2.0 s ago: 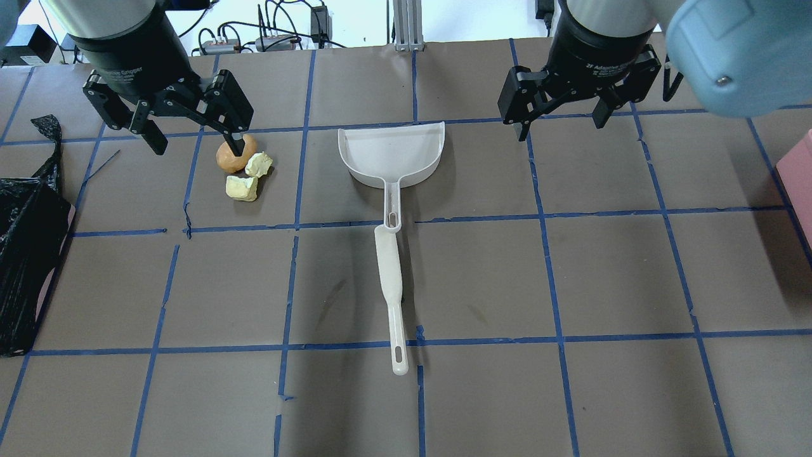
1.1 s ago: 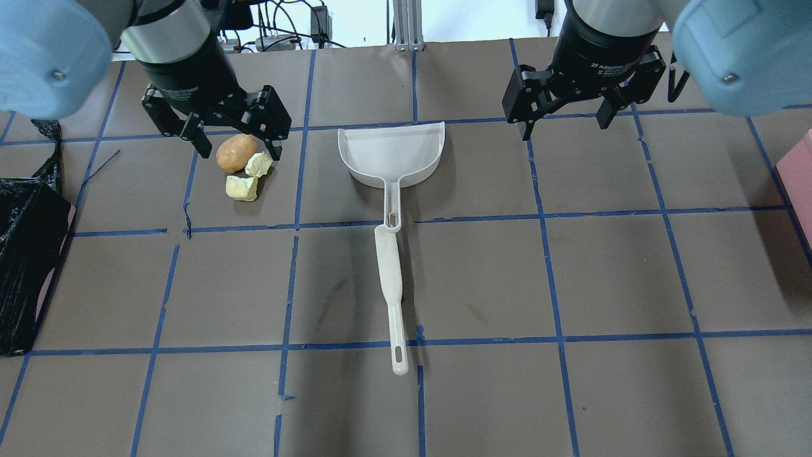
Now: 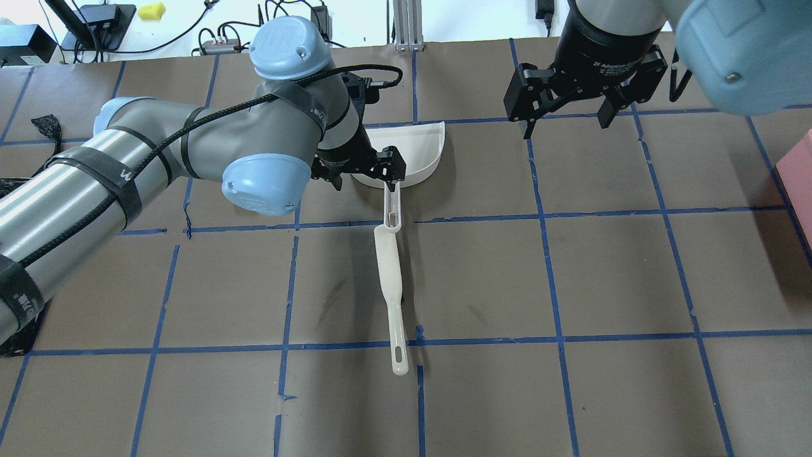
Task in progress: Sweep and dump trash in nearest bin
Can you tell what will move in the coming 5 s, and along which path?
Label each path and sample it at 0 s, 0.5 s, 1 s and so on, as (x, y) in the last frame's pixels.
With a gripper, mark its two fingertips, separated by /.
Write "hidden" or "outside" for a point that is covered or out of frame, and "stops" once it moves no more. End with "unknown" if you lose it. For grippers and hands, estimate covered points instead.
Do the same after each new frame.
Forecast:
white dustpan: (392, 157) (392, 157) (392, 157) (392, 157) (398, 156) (395, 142) (385, 120) (328, 112) (262, 119) (194, 138) (170, 153)
robot's left gripper: (344, 183)/(393, 184) (369, 195)/(416, 196) (368, 205)/(414, 206) (374, 208)/(415, 209) (388, 212)/(404, 212) (392, 194)/(408, 194) (354, 168)/(371, 169) (274, 152)/(289, 157) (171, 155)/(181, 165) (89, 163)/(94, 177) (35, 179)/(36, 193)
robot's right gripper: (527, 132)/(599, 122) (528, 131)/(599, 122) (527, 131)/(599, 122) (527, 131)/(599, 122) (527, 130)/(598, 120) (524, 127)/(595, 117) (524, 126)/(595, 116) (522, 125)/(593, 116) (518, 125)/(589, 116) stops

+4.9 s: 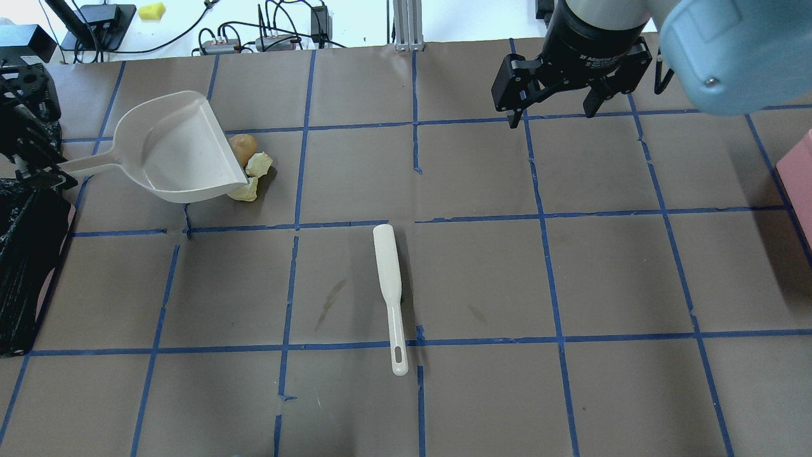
white dustpan: (171, 150) (168, 161) (165, 173) (165, 182) (174, 184) (183, 185) (187, 184) stops
white hand brush: (392, 293) (392, 293) (392, 293) (392, 293) (392, 293) (392, 293) (392, 293) (392, 293) (391, 293) hidden (349, 213)
robot's left gripper: (45, 175)/(47, 189) (42, 181)/(41, 194) (76, 173)/(73, 186) (84, 169)/(81, 183) (90, 169)/(87, 183) (107, 171)/(104, 184) (112, 173)/(109, 186) stops
robot's right gripper: (514, 121)/(584, 112) (515, 120)/(585, 112) (507, 126)/(578, 119) (426, 204)/(494, 198) (374, 306)/(434, 291) (359, 342)/(418, 332) (361, 364)/(416, 351) (370, 365)/(418, 348) (380, 355)/(412, 343) (388, 346)/(403, 341) (359, 288)/(375, 286)

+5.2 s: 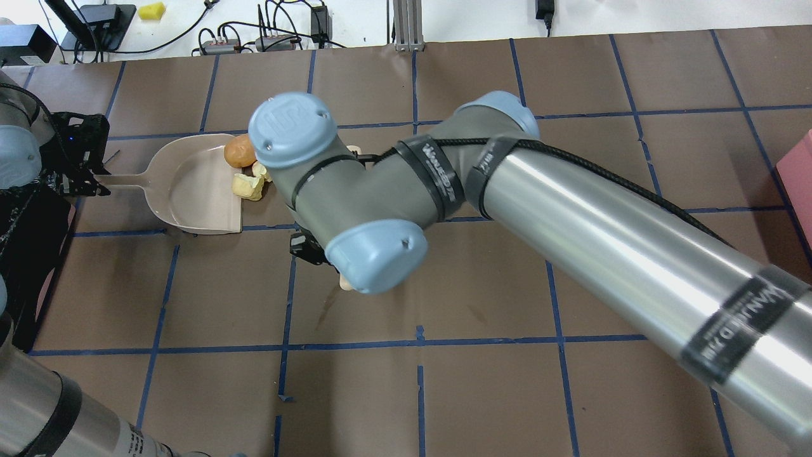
white hand brush: (349, 213) (308, 170) (279, 143) (280, 148) (257, 168) (240, 178) (226, 181) (231, 177) (238, 175) (236, 169) (251, 159)
round brown bread roll: (245, 150) (245, 150) (245, 150) (244, 151) hidden (206, 171) hidden hidden (189, 176) stops
pale yellow food chunk: (247, 187) (247, 187) (247, 187) (246, 187) hidden hidden hidden hidden hidden hidden (221, 207)
robot's right gripper: (344, 268)/(360, 266) (292, 213)/(307, 213) (277, 196)/(291, 196) (276, 198)/(290, 196) (260, 219)/(274, 216) (217, 244)/(232, 241) (212, 245)/(228, 242) (236, 229)/(252, 225) (239, 232)/(253, 228) (235, 223)/(250, 220) (252, 218)/(267, 217)

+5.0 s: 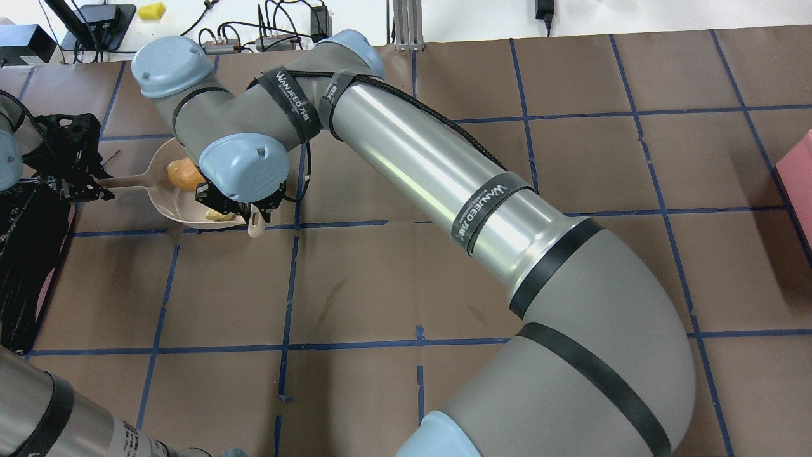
white dustpan: (194, 179) (190, 165) (181, 146) (135, 122) (79, 111) (18, 117) (0, 152) hidden hidden hidden hidden
white hand brush: (251, 159) (298, 165) (354, 179) (404, 246) (414, 276) (410, 283) stops
round brown bread roll: (188, 174) (181, 163) (167, 149) (122, 130) (66, 121) (6, 118) hidden hidden hidden hidden hidden
pale yellow food chunk: hidden hidden (218, 123) (159, 94) (90, 86) (25, 83) hidden hidden hidden hidden hidden
pale yellow food chunk: (221, 207) (216, 190) (203, 170) (136, 154) (78, 145) (16, 146) hidden hidden hidden hidden hidden
robot's left gripper: (116, 179)/(115, 192) (116, 177)/(116, 190) (106, 173)/(107, 186) (77, 173)/(80, 185) (20, 175)/(25, 187) outside outside outside outside outside outside
robot's right gripper: (253, 218)/(268, 217) (292, 225)/(307, 224) (369, 250)/(386, 250) (405, 305)/(421, 304) (418, 329)/(433, 327) (416, 337)/(431, 335) (407, 337)/(434, 334) (390, 314)/(433, 309) (401, 248)/(448, 243) (471, 174)/(523, 165) (524, 150)/(592, 139)

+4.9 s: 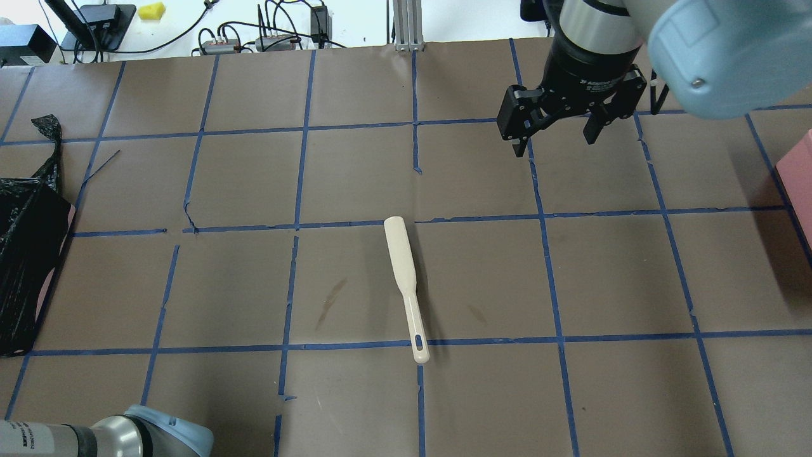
white dustpan: hidden hidden hidden hidden hidden hidden hidden hidden hidden (3, 187) (57, 125)

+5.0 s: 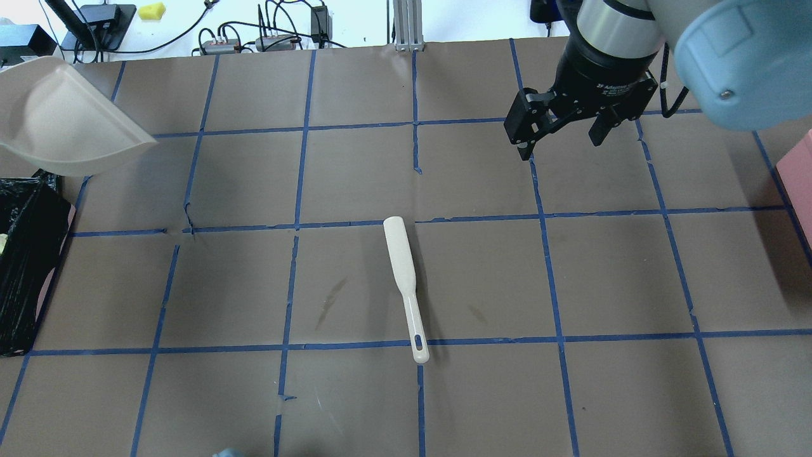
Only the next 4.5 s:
white dustpan: (58, 123) (181, 122) (295, 123) (340, 131) (380, 139) (397, 144) (405, 149) stops
robot's left gripper: outside/(5, 172) (146, 175)/(161, 183) (246, 169)/(262, 173) (325, 178)/(342, 179) (367, 195)/(384, 195) (386, 189)/(402, 189) (382, 184)/(414, 184) (340, 162)/(388, 162) (248, 151)/(305, 149) (188, 147)/(258, 148)

